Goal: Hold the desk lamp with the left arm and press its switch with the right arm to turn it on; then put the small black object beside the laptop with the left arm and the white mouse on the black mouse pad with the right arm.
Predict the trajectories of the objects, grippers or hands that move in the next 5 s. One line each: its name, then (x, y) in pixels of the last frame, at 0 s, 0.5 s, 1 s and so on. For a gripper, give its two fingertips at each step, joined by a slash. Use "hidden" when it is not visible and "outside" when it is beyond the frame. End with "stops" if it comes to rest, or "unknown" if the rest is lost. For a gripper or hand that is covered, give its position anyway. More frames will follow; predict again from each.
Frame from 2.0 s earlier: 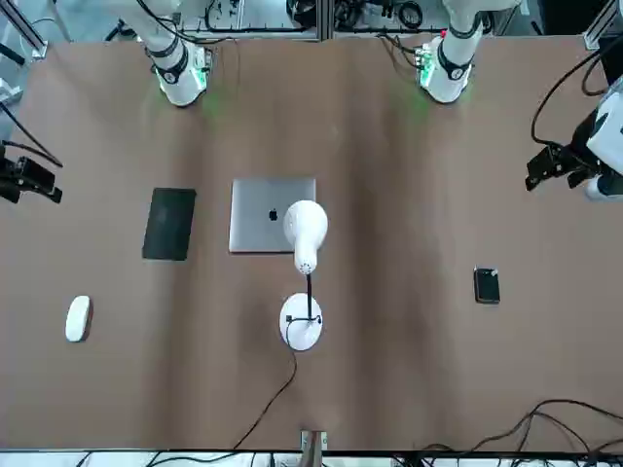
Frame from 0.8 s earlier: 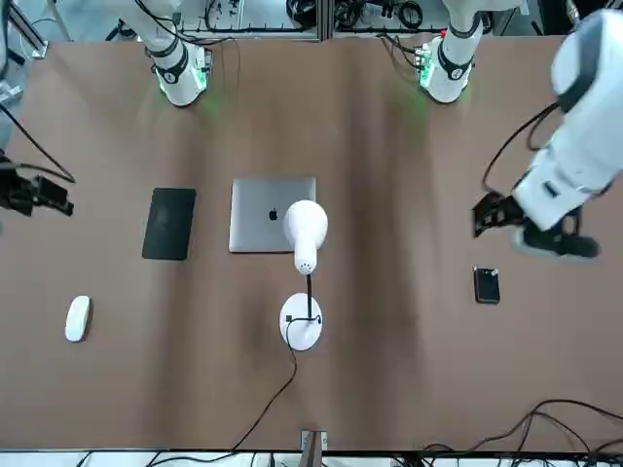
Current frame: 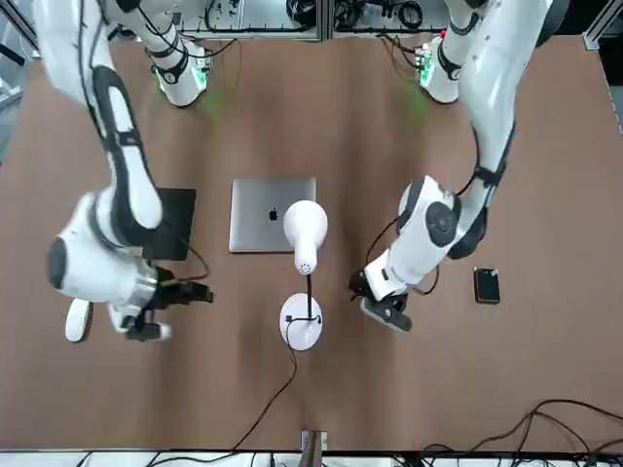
left gripper: (212, 298)/(187, 301) (243, 300)/(232, 300) (260, 297)/(255, 297) (284, 298)/(281, 301) (287, 305)/(284, 308) (278, 303)/(275, 307) (271, 304)/(268, 308) (272, 303)/(269, 307) (276, 302)/(274, 306) (281, 300)/(278, 304) (284, 301)/(282, 305)
right gripper: (351, 300)/(377, 313) (327, 302)/(350, 315) (315, 303)/(340, 318) (310, 307)/(334, 324) (303, 309)/(326, 325) (303, 311)/(323, 327) (304, 313)/(318, 327) (304, 314)/(314, 325) stops

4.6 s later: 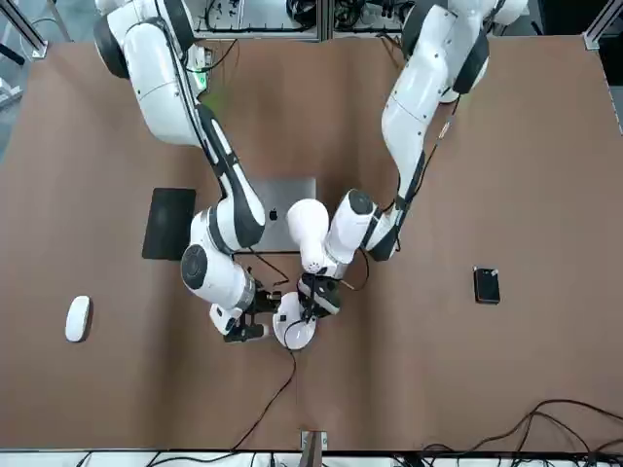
left gripper: (282, 300)/(279, 304) (285, 302)/(282, 306) (289, 304)/(286, 307) (293, 304)/(291, 307) (295, 304)/(292, 307) (297, 303)/(294, 306) (298, 302)/(295, 306) (294, 303)/(291, 307) (265, 311)/(262, 315) (208, 320)/(206, 325) (133, 321)/(130, 326)
right gripper: (302, 312)/(308, 322) (304, 314)/(310, 324) (306, 315)/(312, 325) (306, 315)/(312, 325) (306, 315)/(312, 325) (307, 315)/(314, 325) (308, 316)/(314, 326) (308, 316)/(314, 326) (306, 315)/(317, 327) (304, 310)/(328, 328) (319, 301)/(346, 317)

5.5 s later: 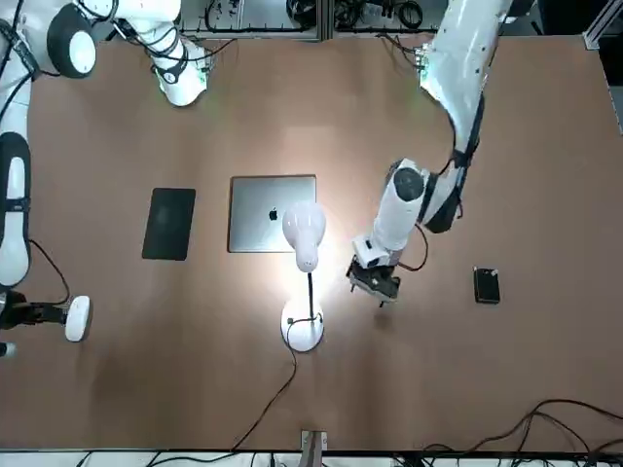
white computer mouse: (78, 318) (78, 318) (78, 318) (78, 318) (78, 318) (83, 312) (119, 276) (152, 238) (163, 230) stops
left gripper: (68, 313)/(60, 316) (86, 321)/(66, 320) (86, 320)/(67, 318) (91, 317)/(68, 315) (89, 318)/(68, 316) (93, 313)/(72, 311) (128, 278)/(108, 276) (161, 239)/(142, 237) (172, 228)/(154, 226) (173, 226)/(154, 224) (165, 227)/(144, 225)
right gripper: (351, 291)/(381, 306) (382, 285)/(415, 301) (431, 264)/(469, 275) (464, 193)/(506, 197) (482, 156)/(523, 161) (498, 160)/(540, 164) (513, 178)/(556, 180) (515, 186)/(559, 187) (503, 238)/(541, 235) (479, 277)/(510, 275) (476, 280)/(506, 279)

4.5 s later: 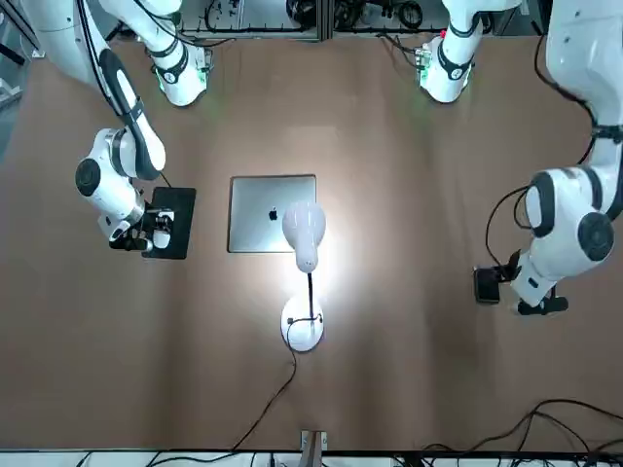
small black box: (487, 285) (487, 285) (487, 285) (487, 285) (480, 282) (445, 265) (410, 248) (378, 234) (361, 234) (347, 234) (347, 234)
left gripper: (173, 226)/(154, 224) (165, 227)/(144, 225) (146, 227)/(121, 227) (91, 228)/(52, 231) (62, 232)/(19, 232) (59, 232)/(16, 232) (57, 232)/(14, 232) stops
right gripper: (479, 277)/(510, 275) (476, 280)/(506, 279) (474, 282)/(502, 281) (473, 282)/(501, 281) (466, 279)/(491, 278) (431, 262)/(456, 261) (397, 245)/(421, 244) (365, 231)/(390, 231) (347, 231)/(372, 230) (334, 230)/(359, 229) (355, 228)/(383, 226)

